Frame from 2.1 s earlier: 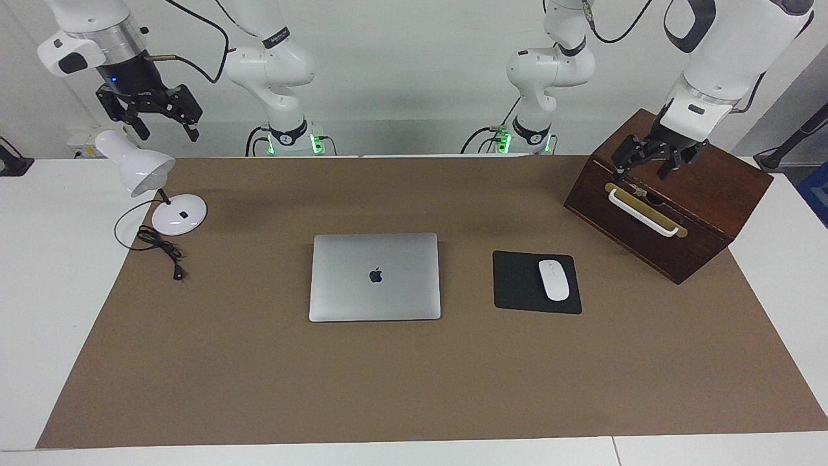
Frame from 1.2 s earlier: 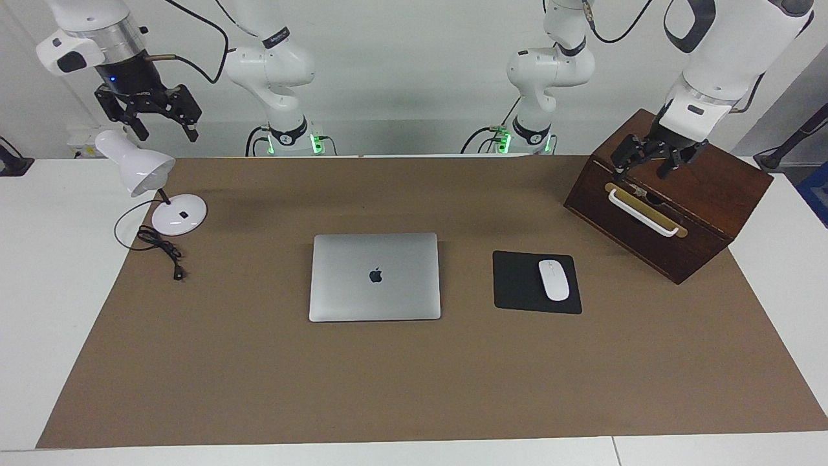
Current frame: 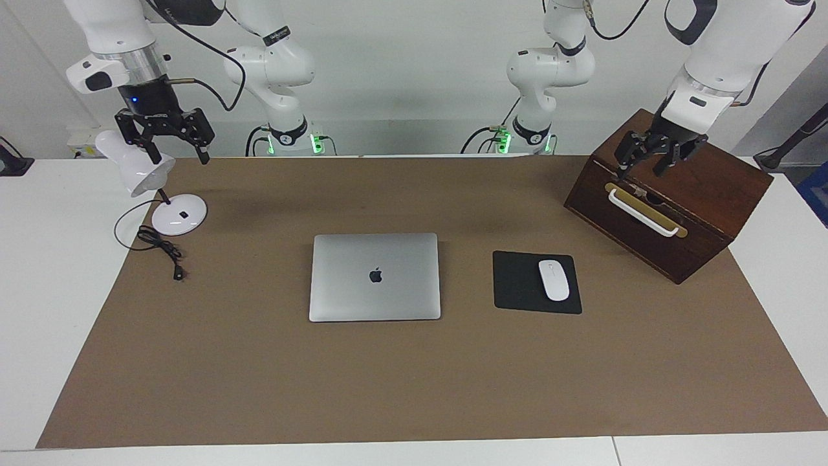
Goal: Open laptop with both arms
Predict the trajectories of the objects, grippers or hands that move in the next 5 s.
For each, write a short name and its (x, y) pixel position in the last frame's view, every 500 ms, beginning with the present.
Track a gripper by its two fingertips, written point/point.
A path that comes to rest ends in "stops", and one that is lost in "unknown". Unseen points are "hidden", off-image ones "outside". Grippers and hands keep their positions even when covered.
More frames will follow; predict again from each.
robot's left gripper: (623, 174)/(658, 171) (635, 174)/(636, 174) (629, 190)/(630, 190) (582, 208)/(582, 208) (531, 206)/(531, 206) (495, 206)/(495, 206) (456, 217)/(456, 217) (443, 224)/(443, 225) (438, 230)/(439, 230) (434, 241)/(434, 241) (429, 251)/(429, 251)
robot's right gripper: (159, 162)/(204, 162) (196, 170)/(237, 169) (301, 176)/(330, 174) (356, 189)/(375, 186) (384, 215)/(400, 212) (386, 230)/(402, 229) (383, 220)/(398, 220) (376, 222)/(390, 223) (368, 227)/(381, 228) (366, 230)/(380, 232) (369, 239)/(383, 241)

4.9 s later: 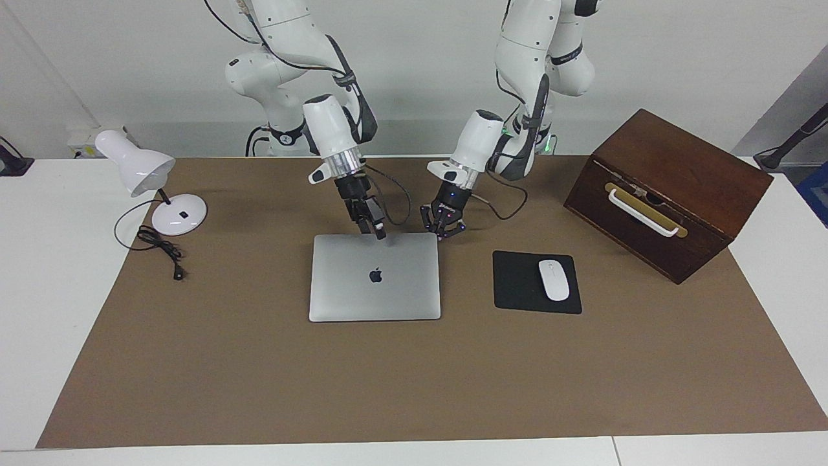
robot's right gripper: (368, 236)/(382, 238) (369, 242)/(383, 245) (371, 242)/(385, 246) (378, 244)/(393, 249) (382, 244)/(399, 250) (383, 245)/(401, 253) (373, 249)/(392, 259) (365, 250)/(385, 261) (353, 259)/(375, 273) (346, 269)/(369, 282) (336, 277)/(360, 291)

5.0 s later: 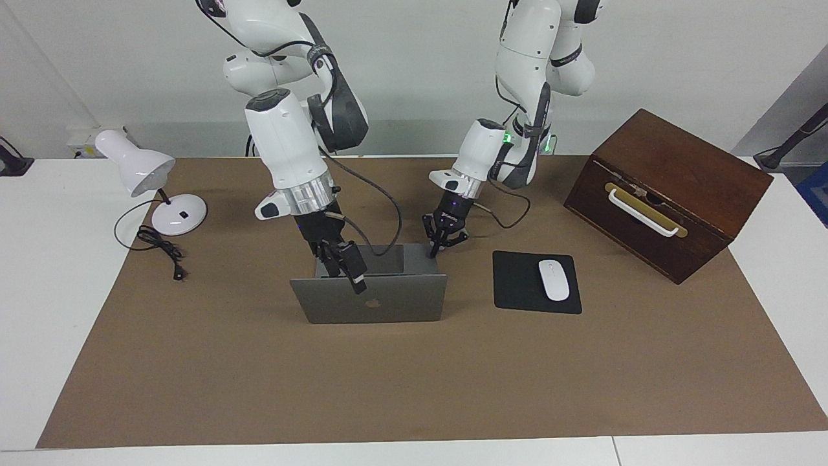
robot's left gripper: (433, 257)/(433, 258) (433, 257)/(433, 258) (433, 257)/(433, 258) (430, 258)/(430, 258) (435, 247)/(435, 247) (460, 226)/(460, 226) (523, 198)/(523, 198) (571, 182)/(590, 182) (621, 175)/(660, 169) (631, 175)/(669, 168) (622, 182)/(660, 176)
robot's right gripper: (336, 277)/(360, 291) (336, 278)/(360, 292) (333, 246)/(362, 259) (255, 169)/(293, 170) (170, 128)/(217, 126) (147, 140)/(197, 140) (147, 159)/(197, 159) (144, 171)/(193, 172) (142, 163)/(192, 164) stops

